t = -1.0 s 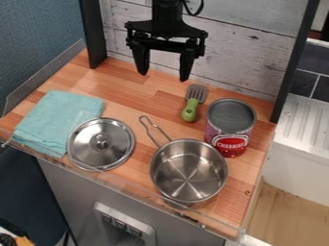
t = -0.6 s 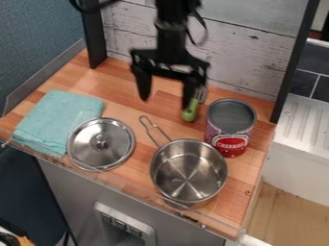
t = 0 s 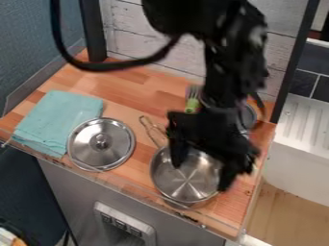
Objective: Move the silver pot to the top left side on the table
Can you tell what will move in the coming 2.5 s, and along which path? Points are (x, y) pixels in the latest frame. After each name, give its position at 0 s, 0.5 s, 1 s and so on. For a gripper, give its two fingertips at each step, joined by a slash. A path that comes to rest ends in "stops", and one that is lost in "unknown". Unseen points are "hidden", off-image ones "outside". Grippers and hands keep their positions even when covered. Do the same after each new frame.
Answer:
silver pot: (188, 172) (188, 172) (177, 161) (151, 130) (122, 77) (125, 80)
black robot gripper: (176, 167)/(222, 192) (191, 191)/(221, 210) (194, 187)/(209, 197) (181, 147)/(189, 152) (150, 85)/(157, 87) (149, 89)/(155, 92)

